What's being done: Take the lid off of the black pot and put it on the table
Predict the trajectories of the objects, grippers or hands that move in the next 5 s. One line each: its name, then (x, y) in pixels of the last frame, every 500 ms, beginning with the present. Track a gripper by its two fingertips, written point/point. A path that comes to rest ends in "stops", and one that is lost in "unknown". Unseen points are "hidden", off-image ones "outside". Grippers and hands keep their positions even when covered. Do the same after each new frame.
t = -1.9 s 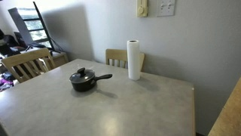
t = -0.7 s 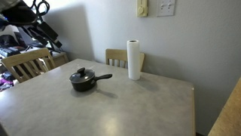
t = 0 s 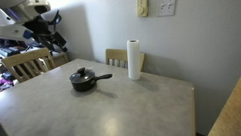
gripper: (66, 51)/(52, 49) (65, 55)/(51, 52) (79, 56)/(65, 55) (82, 60)/(69, 59) (82, 60)/(69, 60) (80, 64)/(68, 63) (83, 70)/(72, 68) (86, 70)/(75, 68) (88, 72)/(79, 71) (87, 72)/(82, 72) (85, 72)/(81, 72)

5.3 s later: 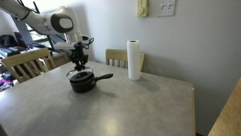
glass lid with black knob: (80, 73) (77, 65) (82, 63) (91, 65) (101, 72) (108, 82) (111, 90) (113, 97) (116, 105) (114, 106) (113, 106)
gripper: (84, 69)/(80, 69) (82, 61)/(77, 61) (86, 57)/(80, 57) (96, 59)/(89, 60) (105, 63)/(99, 65) (112, 75)/(105, 77) (117, 86)/(111, 88) (120, 95)/(114, 96) (119, 98)/(113, 99) (118, 100)/(112, 101) (117, 98)/(108, 99)

